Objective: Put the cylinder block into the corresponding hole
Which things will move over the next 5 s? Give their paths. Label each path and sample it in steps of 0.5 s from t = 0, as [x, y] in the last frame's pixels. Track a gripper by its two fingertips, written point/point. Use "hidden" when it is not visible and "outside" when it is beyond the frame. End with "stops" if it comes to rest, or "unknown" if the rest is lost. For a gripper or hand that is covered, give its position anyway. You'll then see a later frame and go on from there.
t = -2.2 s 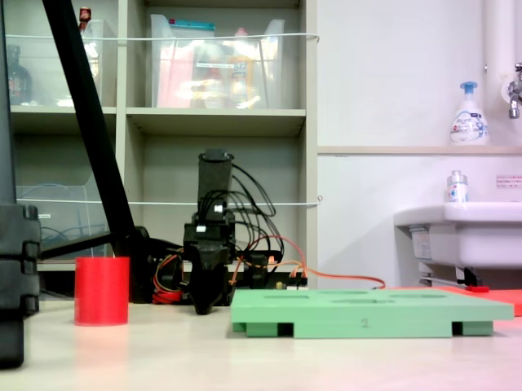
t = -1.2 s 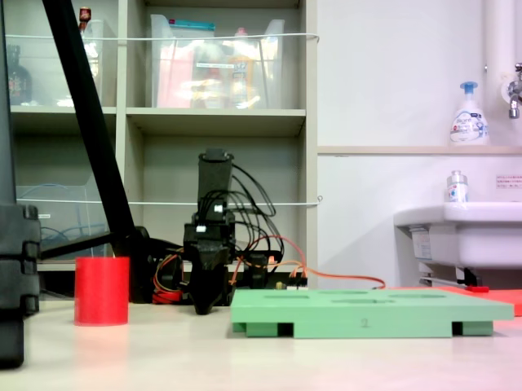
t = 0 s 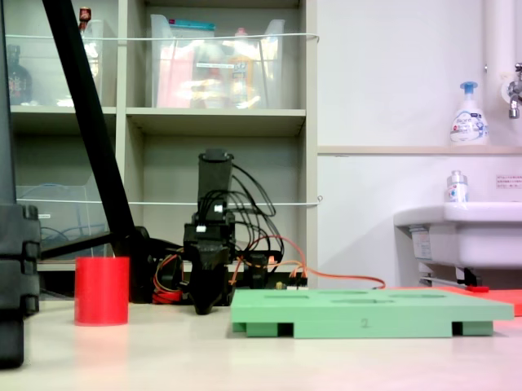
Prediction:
black robot gripper: [205, 313]/[200, 313] [203, 285]/[197, 284] [201, 251]/[194, 248] [193, 249]/[167, 246] [185, 246]/[141, 243] [169, 256]/[127, 250] [150, 268]/[117, 259] [131, 279]/[106, 268] [127, 281]/[105, 269] [120, 275]/[99, 268] [117, 275]/[93, 274]

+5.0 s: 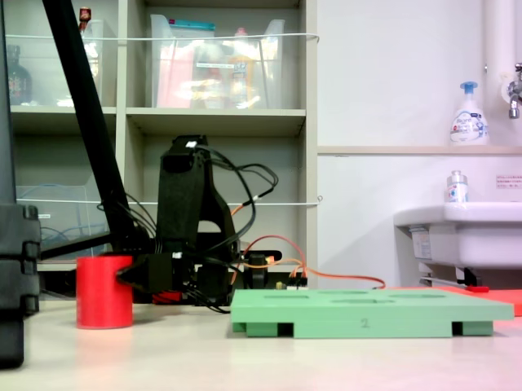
red cylinder block: [104, 292] [116, 286] [184, 195] [277, 211] [321, 231] [331, 247] [341, 264] [346, 277] [345, 284] stops
black robot gripper: [117, 275]/[93, 274] [131, 269]/[98, 271] [206, 178]/[150, 186] [309, 202]/[255, 196] [351, 223]/[309, 214] [361, 242]/[321, 232] [371, 260]/[333, 251] [377, 274]/[335, 264] [363, 278]/[314, 268] [294, 269]/[263, 262] [226, 259]/[212, 256]

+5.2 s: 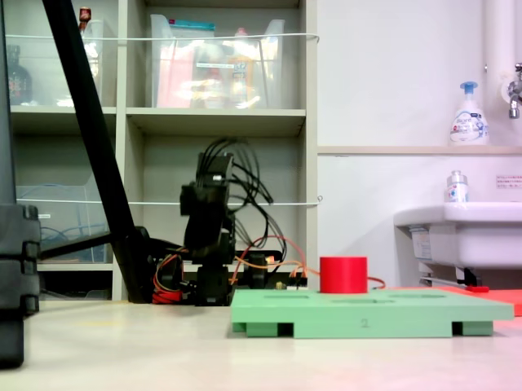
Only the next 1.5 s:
black robot gripper: [198, 255]/[192, 253] [199, 278]/[193, 276] [200, 300]/[195, 299] [201, 314]/[196, 313]

